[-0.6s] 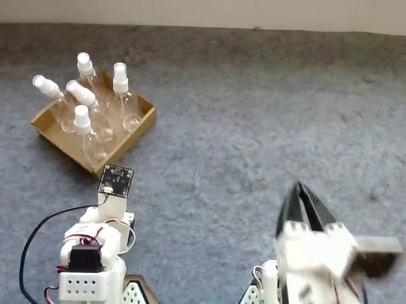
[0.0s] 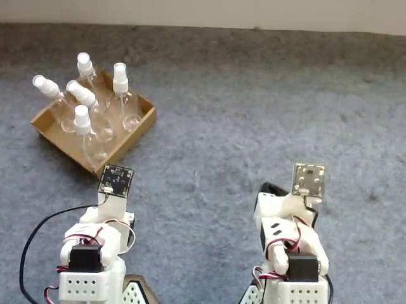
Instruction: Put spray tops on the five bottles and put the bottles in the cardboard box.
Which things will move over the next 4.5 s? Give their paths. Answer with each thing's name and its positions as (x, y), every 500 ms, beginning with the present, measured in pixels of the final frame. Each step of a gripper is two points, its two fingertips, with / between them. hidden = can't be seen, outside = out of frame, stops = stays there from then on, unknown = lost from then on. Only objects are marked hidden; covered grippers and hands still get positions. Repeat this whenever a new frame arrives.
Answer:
right gripper: (263, 186)/(266, 184) (266, 198)/(270, 197) (269, 210)/(273, 209) (272, 220)/(276, 220) stops

